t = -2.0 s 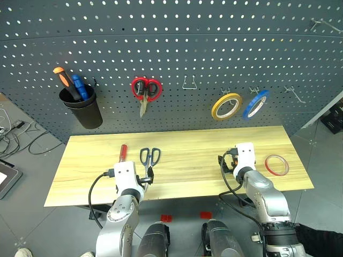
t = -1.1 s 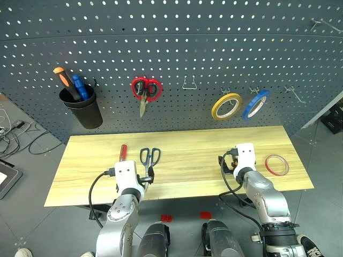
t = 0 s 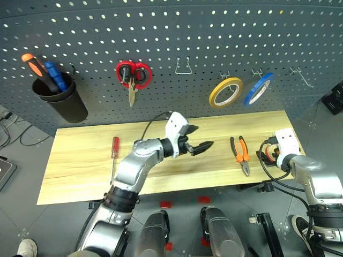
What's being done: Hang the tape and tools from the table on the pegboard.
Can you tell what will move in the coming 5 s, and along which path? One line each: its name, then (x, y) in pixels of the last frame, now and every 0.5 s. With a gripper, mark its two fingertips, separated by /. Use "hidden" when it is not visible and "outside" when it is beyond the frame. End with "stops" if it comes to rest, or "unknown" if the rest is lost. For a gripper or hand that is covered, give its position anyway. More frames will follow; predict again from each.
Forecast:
red tape roll: (277, 153) (277, 143) (277, 141) (278, 141) (286, 122) (298, 93) (299, 83) (292, 86) (287, 85) (296, 85) (301, 82)
orange and black pliers: (241, 155) (240, 146) (240, 144) (241, 144) (240, 148) (238, 152) (237, 151) (236, 151) (236, 152) (239, 152) (240, 150)
blue-handled scissors: (144, 157) (137, 152) (137, 150) (137, 150) (138, 152) (140, 157) (138, 158) (137, 158) (138, 158) (141, 155) (141, 153)
red-handled screwdriver: (114, 158) (106, 154) (105, 153) (105, 153) (107, 155) (109, 159) (108, 161) (107, 161) (108, 161) (111, 157) (110, 155)
left gripper: (199, 127)/(214, 142) (226, 136)/(234, 155) (230, 134)/(236, 155) (230, 133)/(236, 155) (221, 122)/(233, 143) (226, 105)/(241, 126) (234, 101)/(250, 122) (225, 113)/(240, 135) (196, 149)/(208, 171) (182, 159)/(195, 182) (181, 156)/(193, 179)
right gripper: (257, 152)/(286, 148) (260, 147)/(287, 143) (263, 141)/(284, 140) (267, 142)/(274, 141) (272, 127)/(277, 126) (280, 102)/(283, 100) (277, 97)/(289, 91) (263, 119)/(291, 109) (244, 146)/(272, 142) (228, 146)/(254, 143) (230, 143)/(252, 141)

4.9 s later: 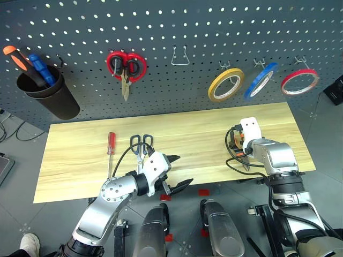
red tape roll: (300, 82) (302, 81) (303, 81) (302, 87) (305, 99) (305, 100) (305, 100) (304, 100) (301, 100) (301, 100) (308, 89)
orange and black pliers: (240, 150) (241, 149) (229, 146) (200, 117) (195, 42) (200, 35) (197, 54) (195, 62) (196, 64) (196, 63) (194, 49)
blue-handled scissors: (141, 153) (141, 152) (140, 152) (141, 155) (147, 158) (148, 158) (148, 158) (148, 158) (148, 158) (148, 158) (145, 150)
red-handled screwdriver: (110, 155) (110, 154) (109, 154) (111, 156) hidden hidden hidden hidden hidden (120, 157) (116, 151)
left gripper: (181, 157)/(193, 179) (181, 155)/(193, 177) (173, 146)/(188, 166) (152, 141)/(176, 156) (131, 111)/(162, 123) (138, 92)/(166, 104) (139, 91)/(167, 103) (139, 93)/(167, 105) (136, 109)/(163, 119) (121, 144)/(150, 143) (117, 158)/(147, 155)
right gripper: (229, 143)/(253, 142) (231, 141)/(250, 140) (218, 140)/(235, 137) (189, 111)/(208, 103) (182, 29)/(208, 25) (187, 26)/(214, 22) (185, 47)/(210, 42) (179, 57)/(208, 50) (188, 78)/(213, 63) (189, 143)/(198, 118) (190, 167)/(193, 140)

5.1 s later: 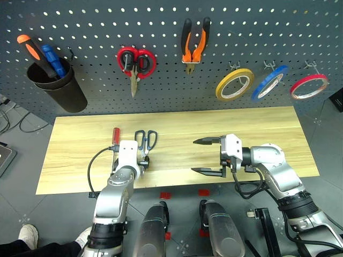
red tape roll: (309, 87) (313, 85) (315, 83) (314, 83) (305, 92) (301, 99) (300, 99) (296, 99) (295, 99) (296, 98) (304, 87)
orange and black pliers: (193, 46) (193, 43) (192, 42) (190, 43) (192, 54) (193, 63) (192, 64) (192, 64) (191, 65) (191, 63) (189, 47)
blue-handled scissors: (145, 148) (144, 146) (143, 146) (143, 145) (137, 118) (132, 98) (140, 93) (141, 100) (144, 88) (143, 86) (133, 74)
red-handled screwdriver: (115, 150) (114, 149) (113, 149) (111, 149) hidden hidden hidden hidden hidden (117, 157) (111, 152)
left gripper: (117, 160)/(147, 157) (125, 156)/(146, 154) (133, 154)/(143, 153) (137, 154)/(141, 154) (130, 128)/(134, 129) (125, 108)/(129, 109) (134, 105)/(138, 107) (127, 119)/(142, 121) (108, 130)/(139, 132) (70, 150)/(103, 150) (90, 141)/(119, 141)
right gripper: (191, 169)/(193, 142) (188, 165)/(190, 139) (187, 164)/(189, 137) (187, 158)/(191, 132) (189, 142)/(196, 116) (190, 131)/(200, 105) (191, 128)/(201, 103) (191, 127)/(201, 102) (186, 132)/(196, 105) (162, 149)/(170, 120) (150, 145)/(156, 118)

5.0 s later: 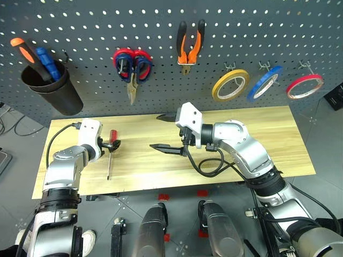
red tape roll: (304, 87) (309, 80) (311, 80) (309, 88) (307, 96) (304, 99) (301, 100) (299, 101) (298, 103) (297, 106) (298, 108)
orange and black pliers: (189, 47) (186, 39) (186, 39) (191, 48) (196, 57) (197, 61) (196, 62) (196, 64) (196, 68) (196, 72) (197, 74)
blue-handled scissors: (133, 74) (126, 69) (126, 69) (135, 75) (143, 81) (145, 84) (145, 85) (145, 86) (147, 89) (149, 92) (150, 94)
red-handled screwdriver: (111, 152) (108, 150) (103, 150) (102, 128) (102, 107) hidden hidden (76, 64) (82, 72) (88, 79) (92, 83)
left gripper: (90, 141)/(119, 141) (94, 139)/(115, 138) (104, 137)/(111, 138) (100, 120)/(109, 122) (97, 104)/(107, 105) (78, 70)/(90, 72) (71, 58)/(83, 58) (47, 46)/(77, 43) (73, 81)/(104, 80) (99, 117)/(131, 116) (111, 137)/(143, 137)
right gripper: (150, 145)/(156, 118) (150, 146)/(156, 118) (150, 145)/(156, 118) (154, 127)/(164, 103) (159, 110)/(172, 88) (158, 102)/(173, 81) (159, 98)/(177, 79) (161, 95)/(180, 78) (175, 107)/(194, 91) (188, 118)/(208, 104) (202, 129)/(223, 119)

